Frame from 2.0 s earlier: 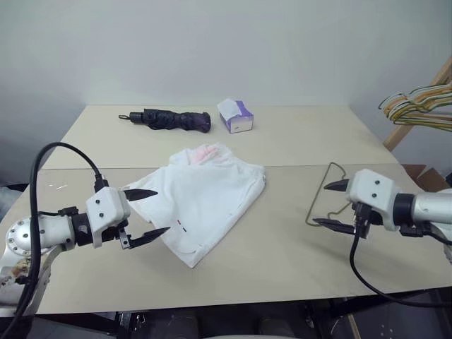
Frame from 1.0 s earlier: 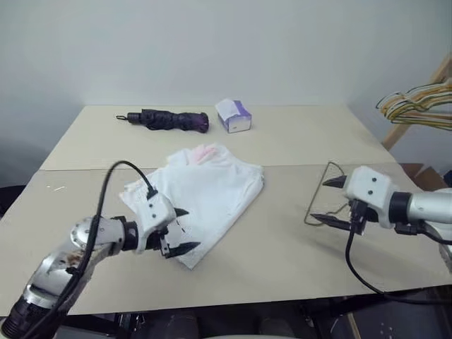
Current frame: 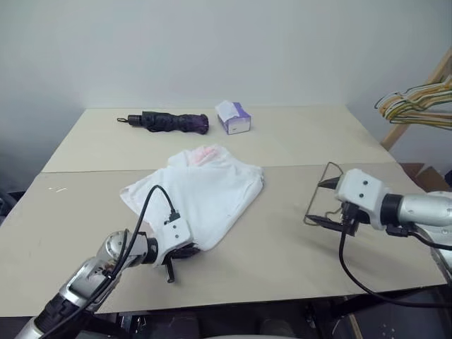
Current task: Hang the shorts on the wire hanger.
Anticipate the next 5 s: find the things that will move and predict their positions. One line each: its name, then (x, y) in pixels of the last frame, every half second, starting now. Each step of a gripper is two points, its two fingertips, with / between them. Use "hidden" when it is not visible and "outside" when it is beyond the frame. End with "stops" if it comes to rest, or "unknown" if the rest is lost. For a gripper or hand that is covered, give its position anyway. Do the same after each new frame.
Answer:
white shorts: (196, 198) (186, 194) (183, 195) (187, 194) (200, 186) (212, 168) (194, 49) (198, 203) (194, 222) (192, 233) (190, 234)
green wire hanger: (330, 196) (319, 192) (326, 194) (329, 194) (331, 196) (334, 197) (325, 191) (320, 193) (326, 196) (323, 194) (321, 194)
left gripper: (198, 248)/(200, 251) (165, 234)/(167, 238) (142, 228)/(145, 233) (142, 231)/(145, 236) (152, 201)/(154, 206) (168, 127)/(168, 131) (81, 4)/(83, 8) (129, 256)/(131, 260) (128, 285)/(129, 292) (131, 216)/(134, 259) (167, 201)/(171, 242)
right gripper: (316, 185)/(305, 215) (282, 174)/(276, 203) (248, 188)/(250, 205) (251, 190)/(253, 194) (267, 172)/(269, 176) (272, 129)/(273, 133) (304, 23)/(302, 28) (265, 218)/(267, 223) (273, 240)/(276, 246) (301, 184)/(286, 209) (305, 201)/(295, 220)

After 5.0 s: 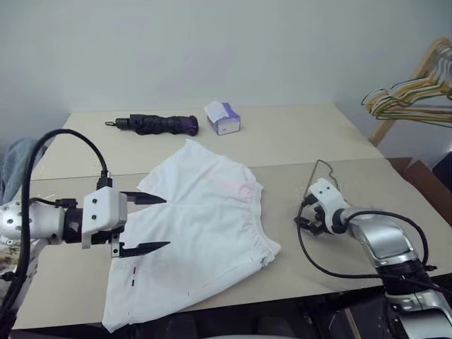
green wire hanger: (321, 194) (325, 193) (327, 193) (320, 182) (308, 164) (242, 124) (230, 125) (220, 118) (209, 105) (203, 98) (206, 101)
left gripper: (167, 201)/(171, 242) (173, 195)/(176, 236) (182, 188)/(186, 231) (191, 175)/(201, 209) (200, 154)/(220, 170) (222, 118)/(225, 121) (216, 123)/(219, 126) (202, 114)/(205, 117) (185, 100)/(187, 103) (174, 93)/(177, 95) (179, 97)/(182, 100)
right gripper: (305, 201)/(295, 220) (309, 194)/(299, 200) (305, 199)/(299, 202) (303, 195)/(301, 197) (304, 184)/(302, 186) (256, 168)/(254, 171) (249, 169)/(246, 172) (250, 177)/(247, 184) (250, 183)/(248, 195) (246, 186)/(246, 201) (240, 187)/(239, 198)

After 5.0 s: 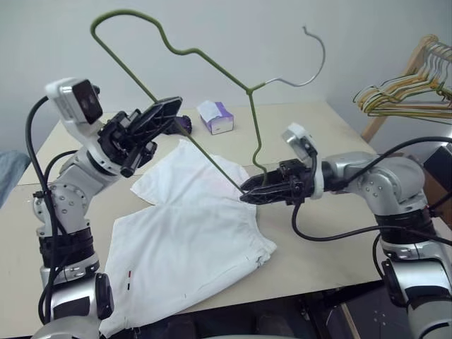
white shorts: (185, 237) (185, 237) (185, 237) (185, 237) (185, 237) (186, 236) (188, 234) (189, 232) (189, 231) (188, 229) (189, 226)
green wire hanger: (206, 101) (212, 97) (280, 118) (314, 208) (309, 225) (299, 216) (289, 209) (278, 201) (270, 198) (262, 196) (257, 175)
left gripper: (179, 97)/(182, 100) (200, 120)/(204, 129) (176, 163)/(193, 184) (177, 174)/(189, 201) (178, 182)/(190, 208) (179, 183)/(192, 210) (181, 185)/(194, 211) (184, 186)/(198, 212) (187, 185)/(200, 211) (189, 184)/(203, 210) (178, 169)/(194, 197)
right gripper: (240, 187)/(239, 198) (237, 185)/(237, 190) (276, 191)/(276, 194) (328, 261)/(328, 263) (326, 277)/(327, 280) (319, 264)/(320, 267) (312, 253)/(314, 256) (304, 241)/(305, 244) (296, 235)/(298, 238) (289, 235)/(291, 238) (284, 214)/(285, 217)

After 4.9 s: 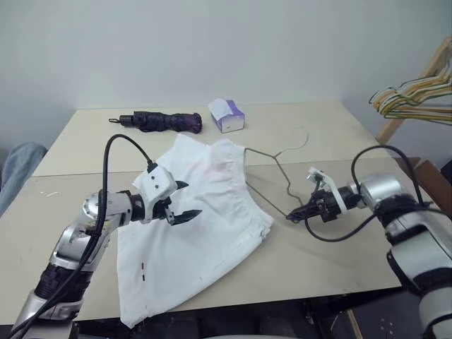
white shorts: (191, 226) (182, 229) (177, 235) (175, 238) (172, 238) (169, 233) (168, 230) (174, 226) (197, 220) (209, 218) (226, 199)
green wire hanger: (263, 175) (236, 174) (219, 178) (214, 183) (209, 175) (209, 157) (212, 147) (208, 146) (202, 158) (204, 165) (210, 157)
left gripper: (189, 185)/(203, 210) (150, 127)/(168, 159) (171, 150)/(166, 180) (181, 176)/(178, 186) (182, 176)/(181, 179) (182, 160)/(180, 163) (184, 151)/(182, 153) (179, 151)/(177, 154) (172, 165)/(170, 167) (174, 168)/(172, 171) (182, 161)/(180, 164)
right gripper: (286, 216)/(287, 219) (273, 207)/(275, 210) (261, 202)/(262, 204) (259, 203)/(260, 206) (261, 189)/(259, 200) (265, 182)/(255, 196) (234, 208)/(232, 211) (244, 203)/(245, 206) (267, 188)/(268, 190) (273, 176)/(273, 179) (266, 145)/(264, 150)

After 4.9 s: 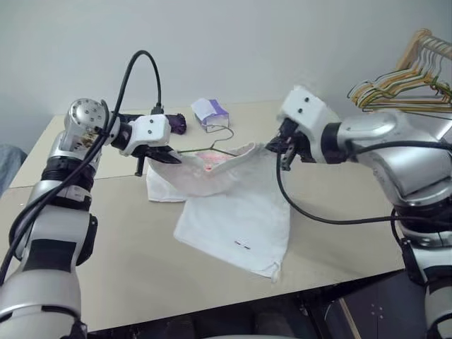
white shorts: (226, 199) (227, 201) (227, 202) (228, 202) (231, 200) (275, 197) (351, 191) (411, 189) (424, 194) (417, 199) (413, 202)
green wire hanger: (210, 157) (210, 157) (211, 157) (212, 157) (228, 153) (300, 151) (404, 147) hidden hidden hidden hidden
left gripper: (182, 161)/(180, 164) (183, 161)/(180, 164) (183, 160)/(181, 163) (183, 158)/(181, 161) (184, 134)/(185, 152) (191, 121)/(198, 151) (206, 124)/(219, 157) (216, 125)/(229, 160) (217, 132)/(228, 172) (219, 135)/(228, 178) (214, 134)/(225, 174)
right gripper: (266, 145)/(266, 148) (263, 148)/(259, 157) (260, 151)/(253, 167) (258, 156)/(249, 170) (267, 165)/(262, 172) (321, 173)/(320, 176) (402, 170)/(403, 174) outside outside outside outside

